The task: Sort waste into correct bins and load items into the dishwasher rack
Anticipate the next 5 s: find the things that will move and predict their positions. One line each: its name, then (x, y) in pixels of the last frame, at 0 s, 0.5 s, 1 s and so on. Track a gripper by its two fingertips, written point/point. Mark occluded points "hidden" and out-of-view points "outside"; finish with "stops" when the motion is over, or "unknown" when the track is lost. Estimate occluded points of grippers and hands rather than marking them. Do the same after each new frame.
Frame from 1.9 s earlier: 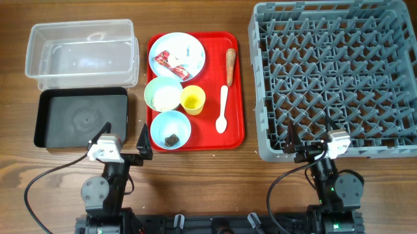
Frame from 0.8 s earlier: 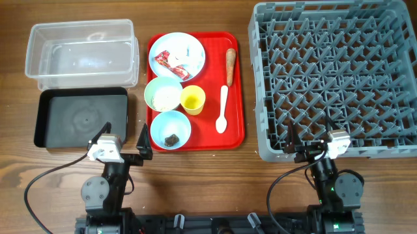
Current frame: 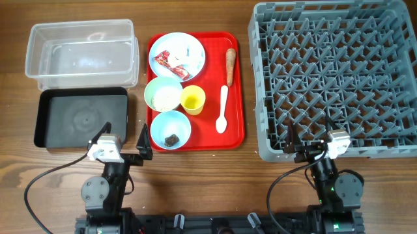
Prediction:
robot's left gripper: (110, 123)/(144, 124) (110, 123)/(144, 124) (110, 123)/(144, 124) (110, 123)/(144, 124) (110, 123)/(144, 124) (95, 105)/(134, 108) (100, 6)/(139, 5) (167, 31)/(197, 34) (168, 53)/(196, 50) (168, 61)/(195, 56) (180, 59)/(180, 59)
robot's right gripper: (291, 121)/(325, 117) (291, 121)/(325, 117) (291, 121)/(325, 117) (291, 121)/(325, 117) (293, 119)/(328, 116) (316, 112)/(360, 106) (304, 78)/(345, 72) (282, 90)/(314, 87) (278, 93)/(308, 91) stops

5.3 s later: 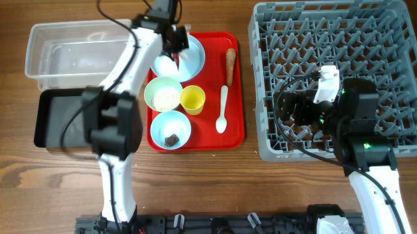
red candy wrapper: (173, 57) (113, 42) (90, 56) (82, 68) stops
crumpled white napkin: (172, 60) (110, 54) (104, 54) (111, 55) stops
yellow cup: (193, 99) (193, 99) (193, 99) (193, 99) (193, 99) (193, 99) (196, 76) (208, 61) (225, 67) (231, 70) (238, 72)
robot's left gripper: (178, 44)/(178, 44) (101, 24)/(101, 24) (87, 45)/(110, 28) (133, 68)/(159, 60) (172, 95)/(193, 94) (178, 101)/(186, 101) (197, 89)/(197, 89) (193, 61)/(193, 61) (219, 74)/(219, 74) (223, 77)/(223, 77) (228, 82)/(228, 79)
robot's right gripper: (276, 95)/(306, 92) (276, 95)/(306, 92) (276, 95)/(306, 92) (276, 95)/(306, 93) (276, 95)/(306, 93) (275, 96)/(304, 95) (265, 77)/(289, 73) (241, 81)/(250, 62) (231, 88)/(233, 64) (231, 85)/(233, 63) (231, 81)/(233, 65)

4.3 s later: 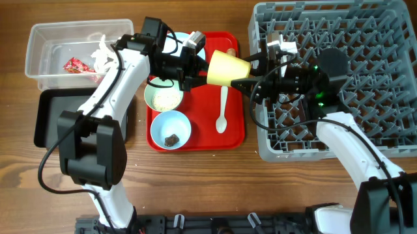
yellow cup: (228, 69) (235, 71) (242, 73) (272, 72) (303, 84) (318, 113) (310, 128) (308, 132) (300, 138) stops
robot's left gripper: (223, 76)/(223, 76) (228, 80)/(228, 80) (228, 83)/(229, 78) (211, 87)/(216, 84) (193, 86)/(201, 84) (184, 85)/(192, 84) (182, 85)/(191, 83) (181, 84)/(191, 83) (181, 84)/(191, 83) (174, 94)/(186, 92) (176, 88)/(187, 88)
robot's right gripper: (232, 83)/(234, 65) (232, 82)/(234, 64) (241, 79)/(242, 64) (276, 65)/(282, 65) (307, 82)/(323, 91) (309, 115)/(329, 125) (302, 126)/(323, 134) (300, 122)/(325, 131) (305, 99)/(332, 109) (275, 62)/(301, 65) (252, 64)/(278, 65)

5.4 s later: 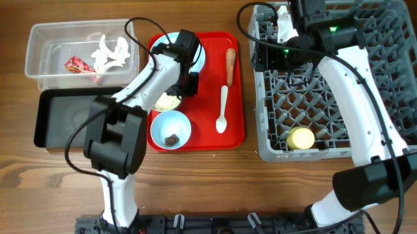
green bowl: (164, 94) (164, 91) (145, 88) (102, 94) (87, 97) (89, 92) (97, 88) (115, 87) (180, 94) (190, 99) (190, 100)
white rice: (166, 99) (166, 97) (144, 93) (97, 108) (82, 125) (86, 123) stops
robot's left gripper: (179, 92)/(189, 93) (183, 92)/(183, 92) (162, 82)/(162, 82) (94, 81)/(94, 81) (82, 90)/(82, 90) (76, 83)/(76, 83) (83, 79)/(83, 79) (113, 73)/(113, 73) (200, 96)/(200, 96) (185, 102)/(205, 103) (174, 134)/(189, 134)

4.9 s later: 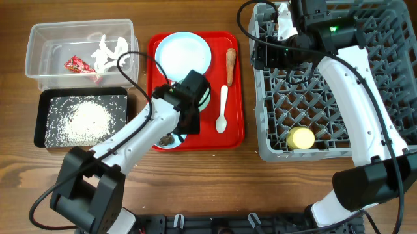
light blue bowl: (167, 129) (156, 118) (130, 103) (93, 98) (93, 105) (128, 101) (167, 132) stops
brown food scrap: (166, 140) (156, 126) (150, 117) hidden (71, 131) (68, 136) (68, 136) (68, 136) (68, 136) hidden hidden
robot's left gripper: (173, 129)/(191, 128) (182, 137)/(182, 137) (141, 95)/(141, 95) (85, 91)/(85, 91) (72, 100)/(72, 100) (129, 90)/(129, 90) (182, 133)/(182, 133) (184, 134)/(186, 135) (184, 127)/(189, 128) (144, 96)/(155, 92) (105, 96)/(120, 85)
robot's right gripper: (252, 59)/(278, 60) (252, 59)/(278, 61) (252, 59)/(278, 60) (252, 59)/(278, 60) (251, 59)/(278, 60) (251, 57)/(278, 59) (251, 58)/(278, 60) (251, 58)/(278, 60) (247, 52)/(273, 54) (203, 77)/(225, 77) (200, 92)/(208, 92)

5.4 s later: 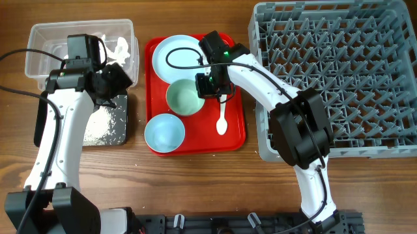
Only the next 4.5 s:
green bowl: (185, 98) (216, 59) hidden (289, 16) (284, 26) (278, 36) (275, 42) (272, 44) stops
light blue bowl: (165, 133) (165, 133) (165, 133) (165, 133) (165, 133) (165, 133) (165, 133) (165, 133) (165, 133) (173, 117)
robot's right gripper: (202, 96)/(203, 96) (274, 27)/(274, 27) outside (294, 7)/(294, 7) (301, 16)/(301, 15) (274, 24)/(286, 15) (255, 29)/(272, 15) (177, 83)/(197, 77) (181, 122)/(193, 123) (188, 121)/(188, 121)

